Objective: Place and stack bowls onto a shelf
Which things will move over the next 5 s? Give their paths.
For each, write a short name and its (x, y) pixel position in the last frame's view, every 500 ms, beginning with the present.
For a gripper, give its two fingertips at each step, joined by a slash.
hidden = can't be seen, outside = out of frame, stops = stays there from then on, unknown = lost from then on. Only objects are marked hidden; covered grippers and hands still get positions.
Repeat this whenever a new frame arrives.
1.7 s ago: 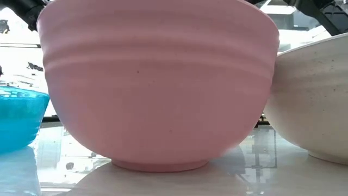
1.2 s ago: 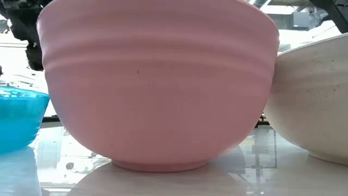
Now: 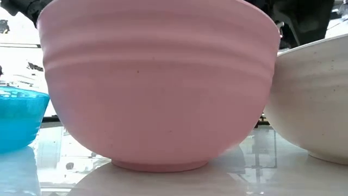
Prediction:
large cream bowl: (332, 98) (329, 100) (325, 101) hidden hidden hidden hidden hidden hidden hidden hidden
right gripper: (302, 76)/(315, 73) (300, 80)/(311, 79) (299, 84)/(306, 84) outside outside outside outside outside outside outside outside

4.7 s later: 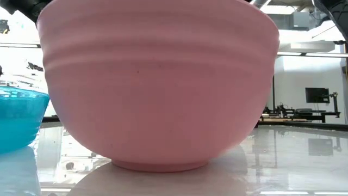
large pink bowl: (159, 81) (159, 81) (159, 81) (159, 81) (159, 81) (161, 82) (172, 87) (184, 93) (191, 98) (182, 101) (192, 93)
right gripper: outside outside outside outside outside outside outside outside (172, 83)/(177, 83) (174, 91)/(179, 91) (190, 86)/(195, 86)

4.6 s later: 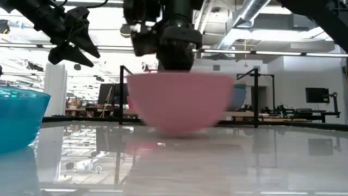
large pink bowl: (180, 101) (194, 91) (209, 81) (217, 78) (221, 78) (222, 83) (223, 87) stops
left gripper: (99, 57)/(93, 66) (98, 59)/(91, 68) (97, 61)/(89, 70) (95, 62)/(88, 71) (94, 64)/(86, 72) (65, 73)/(59, 79) (37, 82)/(32, 86) outside outside outside (74, 100)/(64, 102)
right gripper: (174, 93)/(179, 93) (195, 85)/(199, 85) (215, 77)/(219, 77) (225, 74)/(229, 74) (227, 74)/(232, 73) (224, 55)/(229, 57) (221, 37)/(225, 40) (219, 26)/(222, 31) (217, 22)/(220, 27) (216, 21)/(219, 27) (214, 23)/(217, 28)

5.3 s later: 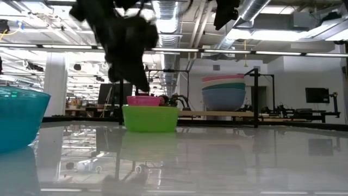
translucent blue bowl: (8, 120) (8, 120) (12, 120) (42, 120) (94, 121) (112, 121) stops
translucent green bowl: (151, 119) (151, 119) (151, 119) (151, 119) (155, 119) (163, 119) (167, 119) (167, 119) (172, 118) (171, 97) (163, 63)
translucent orange bowl: hidden hidden hidden hidden (52, 117) (121, 117) (129, 118) stops
left gripper: (148, 90)/(143, 91) outside outside outside (80, 110)/(67, 112) (127, 77)/(119, 80) (121, 26)/(114, 29) (71, 4)/(66, 5) (72, 6)/(68, 8) (71, 9)/(67, 11) (69, 12)/(65, 14)
right gripper: (214, 25)/(217, 30) (213, 25)/(216, 30) (211, 25)/(214, 30) (211, 25)/(214, 29) (214, 25)/(217, 30) (212, 32)/(215, 37) (201, 60)/(207, 66) (189, 91)/(199, 96) (191, 111)/(198, 115) (186, 97)/(190, 100) (172, 59)/(176, 59)

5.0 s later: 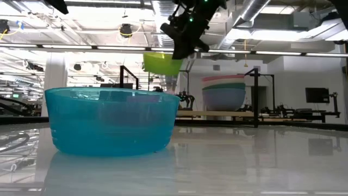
translucent green bowl: (163, 63) (156, 73) (150, 82) (149, 89) (149, 96) hidden hidden hidden hidden hidden hidden
translucent orange bowl: (129, 118) (129, 118) (129, 118) (129, 118) (129, 118) (129, 118) (129, 118) (129, 118) (134, 115) (139, 112) (142, 110)
left gripper: (69, 12)/(65, 14) (65, 15)/(61, 17) (62, 17)/(58, 20) (62, 18)/(58, 20) (63, 18)/(59, 20) (61, 20)/(57, 22) (57, 25)/(54, 27) (54, 29)/(51, 31) (53, 31)/(50, 33) stops
right gripper: (172, 59)/(176, 59) (166, 69)/(169, 70) (159, 79)/(162, 80) (160, 86)/(164, 87) (164, 92)/(168, 94) (159, 94)/(164, 96) (148, 93)/(154, 95) (138, 93)/(144, 94) (141, 97)/(147, 98) (148, 102)/(153, 103) (152, 106)/(157, 106)

